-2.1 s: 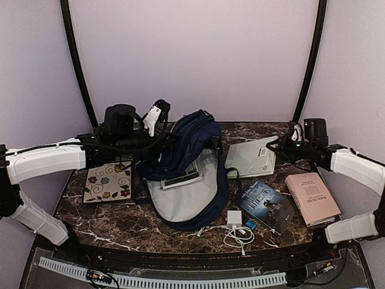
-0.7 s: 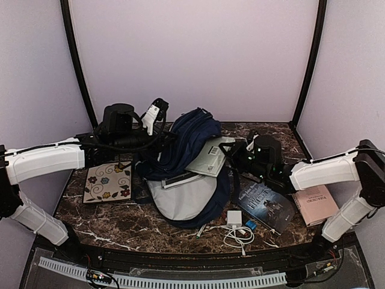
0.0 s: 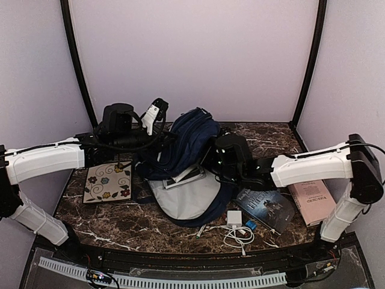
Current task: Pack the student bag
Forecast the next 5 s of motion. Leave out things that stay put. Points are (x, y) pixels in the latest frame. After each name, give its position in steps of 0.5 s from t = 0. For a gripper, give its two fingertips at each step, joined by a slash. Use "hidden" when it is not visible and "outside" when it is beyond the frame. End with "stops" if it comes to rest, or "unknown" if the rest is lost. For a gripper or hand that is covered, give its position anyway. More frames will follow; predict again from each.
pale grey wrapped notebook: (184, 165) (182, 173) stops
pink Warm Chord book: (313, 199) (313, 199) (313, 199) (311, 198) (297, 187) (297, 187) (295, 183) (293, 178) (291, 171) (286, 165) (285, 157)
robot's right gripper: (190, 148)/(206, 159) (227, 168)/(255, 170) (302, 175)/(319, 192) (320, 186)/(331, 207) (289, 164)/(303, 179) (309, 170)/(322, 191) (299, 194)/(307, 218) (299, 180)/(300, 201) (299, 171)/(301, 191) (292, 174)/(293, 184) (294, 165)/(296, 173)

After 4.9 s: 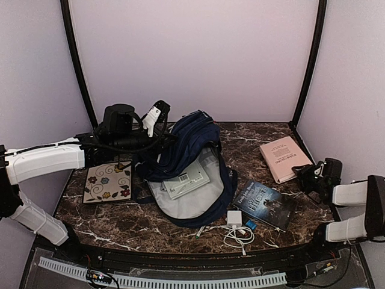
pink Warm Chord book: (286, 159) (282, 155) (282, 147) (280, 149) (273, 163) (267, 178) (263, 175) (260, 172) (249, 163) (212, 165) (195, 161)
robot's right gripper: (293, 168)/(295, 176) (297, 158)/(300, 165) (298, 146)/(302, 152) (318, 120)/(323, 125) (291, 148)/(298, 151) (273, 158)/(281, 158) (258, 160)/(270, 158) (260, 156)/(265, 155) (266, 154)/(269, 156) (228, 159)/(230, 162) (204, 148)/(212, 158)

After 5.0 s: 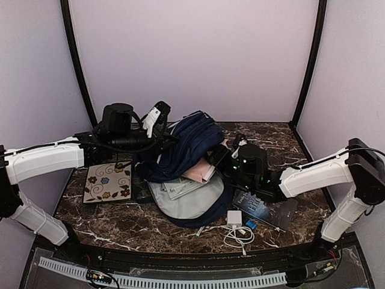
pink Warm Chord book: (196, 160) (193, 173) (192, 173) (183, 173) (178, 171) (178, 171) (178, 171) (178, 171) (178, 171) (178, 171) (174, 170)
dark blue Wuthering Heights book: (265, 205) (265, 205) (265, 205) (265, 205) (265, 205) (263, 203) (255, 195) (240, 180) (232, 170) (230, 170) (215, 169)
robot's right gripper: (204, 148)/(212, 158) (209, 179)/(234, 184) (229, 166)/(242, 169) (207, 177)/(211, 179) (216, 165)/(236, 175) (275, 202)/(297, 213) (258, 199)/(275, 214) (247, 179)/(257, 193) (241, 146)/(249, 160) (243, 159)/(257, 166) (222, 168)/(229, 178)

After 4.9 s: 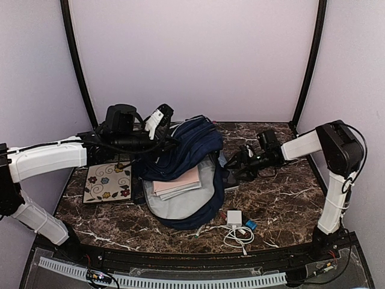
navy blue backpack: (180, 171) (171, 169) (168, 165) (168, 170) (168, 171) (168, 171) (168, 171) (166, 169) (161, 166) (156, 162) (153, 161)
pale grey wrapped notebook: (176, 175) (168, 172) (168, 170) hidden hidden hidden hidden hidden hidden hidden hidden
pink Warm Chord book: (175, 170) (167, 167) (167, 164) hidden hidden hidden hidden hidden hidden hidden hidden
dark blue Wuthering Heights book: (217, 169) (206, 169) (210, 172) (211, 172) (211, 172) (211, 172) (211, 172) (210, 172) (204, 167) (196, 162) (192, 160)
floral patterned notebook: (108, 182) (107, 183) (107, 183) (107, 183) (107, 183) (107, 183) (107, 183) (107, 183) (104, 183) (99, 184) (97, 184)
robot's left gripper: (178, 142)/(179, 143) (169, 135)/(170, 136) (161, 126)/(162, 127) (156, 117)/(165, 125) (192, 174)/(193, 186) (203, 194)/(204, 199) (209, 190)/(209, 197) (200, 189)/(202, 192) (198, 187)/(200, 189) (196, 182)/(198, 184) (196, 181)/(197, 183)
robot's right gripper: (224, 167)/(233, 177) (218, 163)/(222, 174) (226, 160)/(235, 167) (219, 169)/(232, 172) (222, 176)/(235, 176) (245, 181)/(257, 182) (228, 181)/(238, 186) (222, 177)/(232, 185) (215, 170)/(222, 179) (211, 159)/(215, 168) (210, 160)/(213, 166)

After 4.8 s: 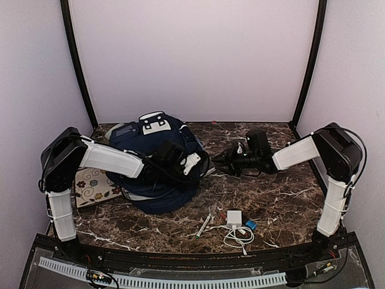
navy blue backpack: (154, 161) (151, 161) (150, 162) (150, 163) (150, 162) (149, 162) (148, 163) (146, 165) stops
dark blue Wuthering Heights book: (194, 161) (190, 160) (187, 160) (186, 160) (186, 160) (186, 160) (185, 161) (185, 166) (194, 173) (197, 173) (198, 173)
floral patterned notebook: (98, 184) (95, 185) (94, 185) (93, 185) (93, 185) (93, 185) (92, 185) (89, 184) stops
robot's left gripper: (196, 182)/(197, 183) (195, 181)/(196, 183) (193, 169)/(199, 179) (191, 168)/(196, 182) (195, 164)/(198, 175) (194, 166)/(196, 171) (190, 168)/(192, 172) (187, 176)/(189, 180) (196, 184)/(197, 189) stops
robot's right gripper: (211, 160)/(214, 167) (209, 159)/(212, 165) (199, 161)/(202, 167) (197, 161)/(199, 167) (196, 161)/(198, 167) (196, 161)/(198, 167) (205, 145)/(210, 154) (198, 161)/(205, 170) (200, 170)/(206, 179) (207, 162)/(213, 173) (210, 151)/(217, 163)

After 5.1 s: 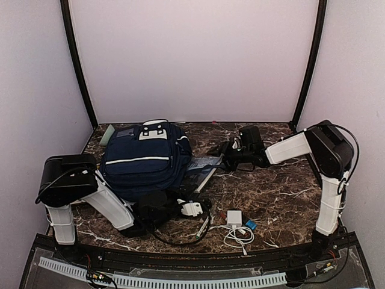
navy blue backpack: (145, 167) (145, 167) (145, 167) (145, 168) (147, 168) (148, 169) (154, 170) (180, 163) (187, 160) (187, 162) (187, 165)
pale grey wrapped notebook: hidden hidden hidden hidden hidden hidden (146, 172) (174, 169) (184, 169) hidden hidden
pink Warm Chord book: hidden hidden hidden hidden hidden (140, 166) (143, 167) (171, 164) (183, 165) (187, 168) (187, 169)
dark blue Wuthering Heights book: (198, 173) (221, 164) (245, 154) (254, 153) (253, 157) (253, 159) (233, 172) (213, 191) (197, 182) (195, 177) (197, 178)
robot's left gripper: (197, 186)/(198, 191) (206, 180)/(209, 198) (184, 160)/(189, 188) (133, 181)/(134, 208) (131, 179)/(131, 182) (137, 167)/(137, 169) (148, 137)/(149, 139) (189, 122)/(190, 124) (196, 127)/(197, 129) (196, 140)/(198, 141) (198, 156)/(199, 158)
robot's right gripper: (208, 153)/(214, 164) (217, 158)/(219, 161) (257, 132)/(260, 134) (266, 130)/(269, 132) (265, 133)/(268, 135) (264, 133)/(267, 135) (249, 140)/(251, 142) (217, 163)/(218, 164) (203, 154)/(206, 156) (199, 144)/(212, 150) (222, 161)/(235, 167)

